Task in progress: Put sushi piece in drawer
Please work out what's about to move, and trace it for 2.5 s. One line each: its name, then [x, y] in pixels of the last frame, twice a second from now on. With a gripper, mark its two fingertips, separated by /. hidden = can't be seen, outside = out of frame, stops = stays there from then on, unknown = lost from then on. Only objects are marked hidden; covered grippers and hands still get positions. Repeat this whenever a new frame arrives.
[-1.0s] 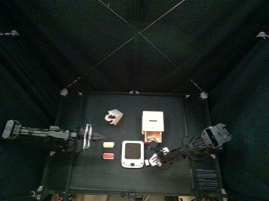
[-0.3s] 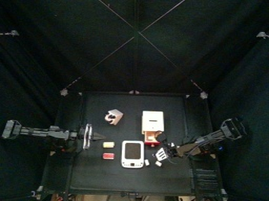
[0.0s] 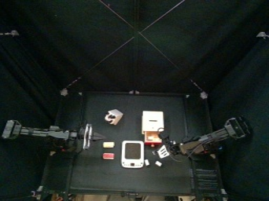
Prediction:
white sushi piece: [155, 152] [152, 144] [155, 139] stops
robot's right gripper: [154, 152]/[159, 149] [151, 142]/[156, 139] [153, 137]/[158, 135] [153, 137]/[158, 135] stops

